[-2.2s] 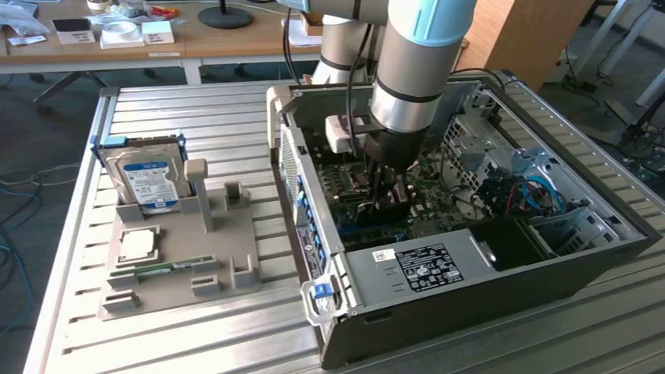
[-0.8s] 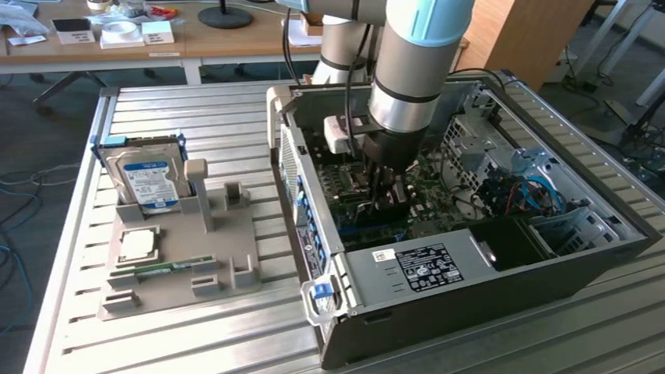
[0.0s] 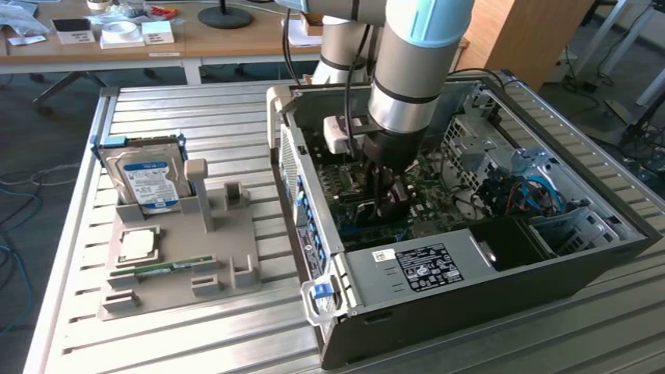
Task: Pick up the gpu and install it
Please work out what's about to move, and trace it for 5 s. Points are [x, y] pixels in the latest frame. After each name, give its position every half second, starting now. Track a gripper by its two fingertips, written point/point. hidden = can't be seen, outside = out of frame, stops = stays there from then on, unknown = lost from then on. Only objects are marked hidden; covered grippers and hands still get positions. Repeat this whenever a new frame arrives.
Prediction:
gripper: [370, 198]/[379, 218] [369, 192]/[381, 222] [370, 188]/[382, 217] [372, 178]/[385, 208] [375, 168]/[389, 198] [377, 159]/[392, 189] [378, 157]/[392, 187] [378, 157]/[392, 187] [378, 157]/[392, 187] [379, 162]/[390, 185] [381, 167]/[387, 181]

